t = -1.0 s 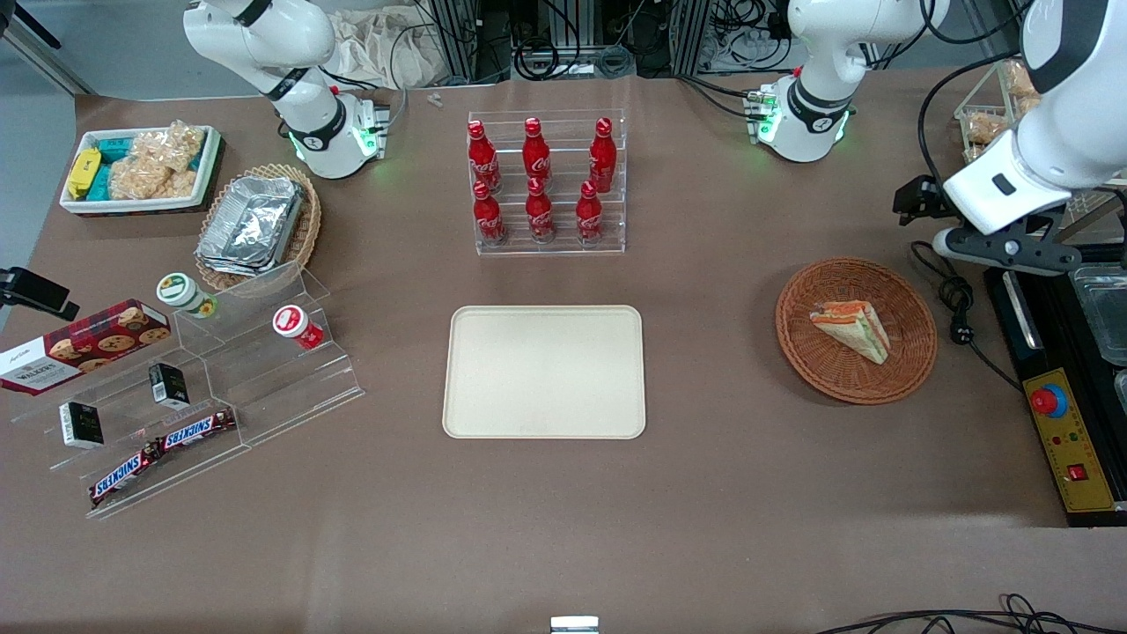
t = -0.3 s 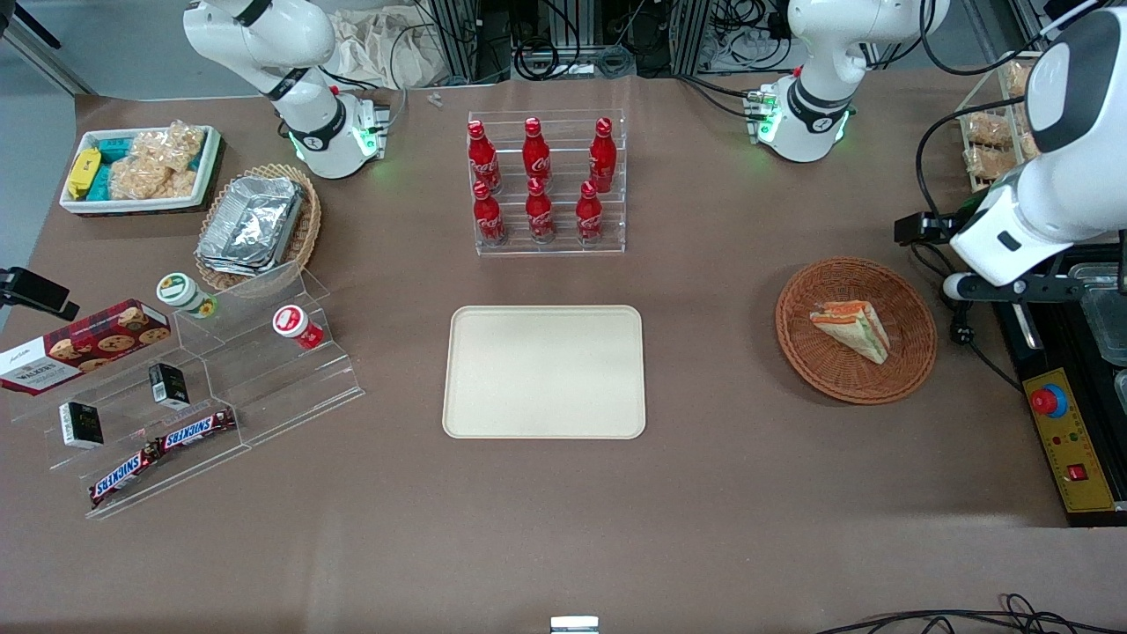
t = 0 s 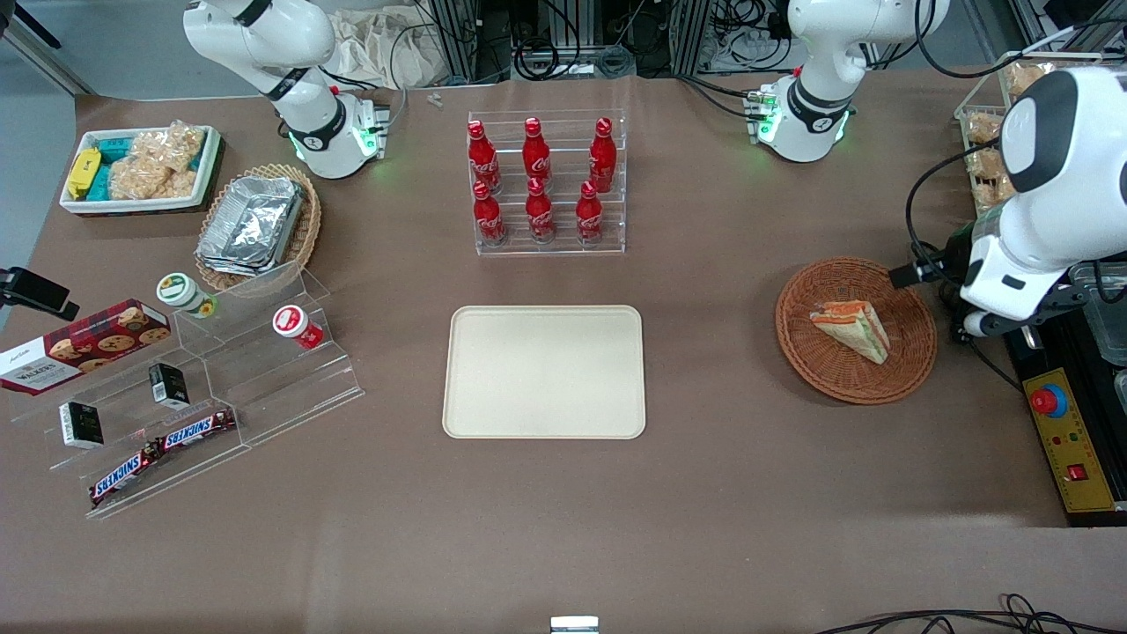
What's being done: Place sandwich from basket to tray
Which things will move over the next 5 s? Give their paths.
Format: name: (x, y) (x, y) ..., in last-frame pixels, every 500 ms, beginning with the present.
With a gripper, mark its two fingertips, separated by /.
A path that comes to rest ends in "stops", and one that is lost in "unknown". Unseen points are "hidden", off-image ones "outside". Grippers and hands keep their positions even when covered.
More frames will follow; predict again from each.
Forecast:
wrapped triangular sandwich: (852, 328) (852, 328) (852, 328) (852, 328) (853, 327) (860, 325) (854, 330) (674, 342) hidden (608, 382) (608, 382)
gripper: (899, 284)/(958, 264) (881, 335)/(903, 290) (875, 346)/(880, 297) (867, 350)/(872, 303) (867, 343)/(870, 316) (876, 341)/(879, 326) (876, 329)/(882, 319) (677, 325)/(688, 323) (602, 362)/(611, 361) (601, 375)/(616, 373) (597, 397)/(647, 388)

